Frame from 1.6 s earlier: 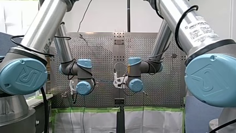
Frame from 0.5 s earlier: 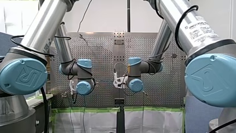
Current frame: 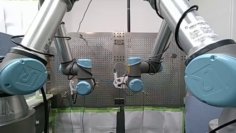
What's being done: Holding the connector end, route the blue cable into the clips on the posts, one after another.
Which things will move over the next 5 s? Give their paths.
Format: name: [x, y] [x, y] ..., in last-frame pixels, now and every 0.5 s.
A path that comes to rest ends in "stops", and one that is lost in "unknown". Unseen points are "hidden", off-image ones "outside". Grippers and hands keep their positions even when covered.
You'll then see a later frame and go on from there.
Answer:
robot's left gripper: [93, 81] [93, 81] [93, 81] [93, 81] [93, 81] [93, 81] [93, 81] [93, 81] [93, 81] [93, 85] [93, 87]
robot's right gripper: [126, 79] [126, 79] [126, 79] [126, 79] [126, 79] [126, 79] [126, 79] [126, 79] [126, 79] [125, 81] [125, 85]

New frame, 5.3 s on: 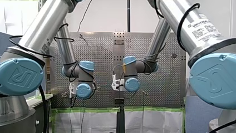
blue cable: [84, 96] [83, 90] [81, 85] [79, 79] [76, 72] [73, 69] [72, 66] [71, 64] [71, 65] [70, 64] [67, 61]
robot's left gripper: [93, 86] [91, 81] [87, 76] [88, 65] [85, 52] [81, 48] [79, 46] [79, 39] [78, 38] [77, 38] [73, 37]
robot's right gripper: [127, 84] [124, 69] [120, 65] [114, 63] [111, 58] [109, 53] [104, 45] [105, 36] [104, 38] [103, 35] [103, 34]

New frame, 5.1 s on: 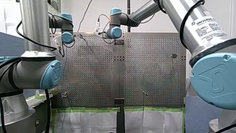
robot's left gripper: [72, 37] [72, 34] [76, 34] [75, 35] stops
robot's right gripper: [103, 34] [104, 36] [103, 35] [102, 35] [104, 37] [104, 36] [104, 37] [108, 38] [109, 37] [108, 37] [108, 39]

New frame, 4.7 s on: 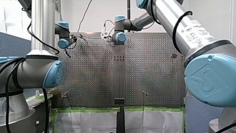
blue cable: [69, 61] [69, 61] [70, 61] [72, 62] [73, 62] [74, 62] [73, 62] [74, 62] stops
robot's left gripper: [75, 37] [75, 37] [75, 38] [73, 39] [78, 40] [80, 40] [80, 42] [80, 34] stops

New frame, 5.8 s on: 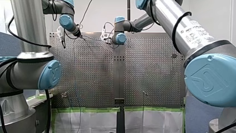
robot's left gripper: [79, 33] [79, 32] [83, 38] [83, 35] [86, 33] [88, 37] [88, 38] [89, 36] stops

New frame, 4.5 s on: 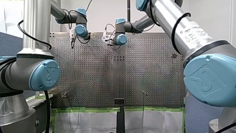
blue cable: [74, 61] [76, 61] [74, 61] [71, 58] [71, 54] [68, 51] [63, 50] [61, 50] [59, 52] [60, 52] [61, 51]
robot's left gripper: [89, 36] [89, 36] [92, 40] [96, 50] [99, 54] [105, 61] [109, 71] [110, 80] [113, 88] [116, 89] [120, 97]
robot's right gripper: [109, 42] [109, 42] [110, 47] [114, 55] [117, 63] [118, 71] [122, 79] [126, 82] [130, 87] [134, 91] [140, 100]

